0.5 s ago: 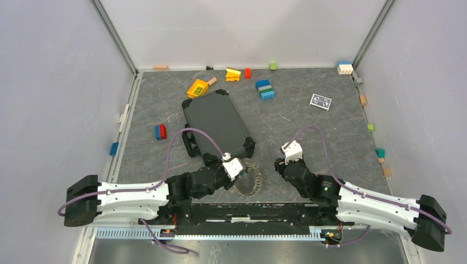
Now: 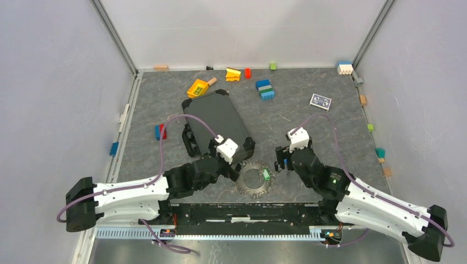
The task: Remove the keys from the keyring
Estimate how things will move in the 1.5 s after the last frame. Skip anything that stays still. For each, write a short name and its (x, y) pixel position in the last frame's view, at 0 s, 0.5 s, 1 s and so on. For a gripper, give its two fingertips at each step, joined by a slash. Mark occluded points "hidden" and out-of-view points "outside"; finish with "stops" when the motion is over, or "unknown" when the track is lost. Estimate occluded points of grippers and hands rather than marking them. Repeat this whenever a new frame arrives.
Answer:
robot's left gripper: (228, 148)/(244, 162) (189, 136)/(210, 138) (176, 146)/(197, 147) (174, 147)/(195, 147)
robot's right gripper: (278, 153)/(296, 147) (284, 147)/(301, 144) (288, 145)/(308, 142) (303, 142)/(324, 140)

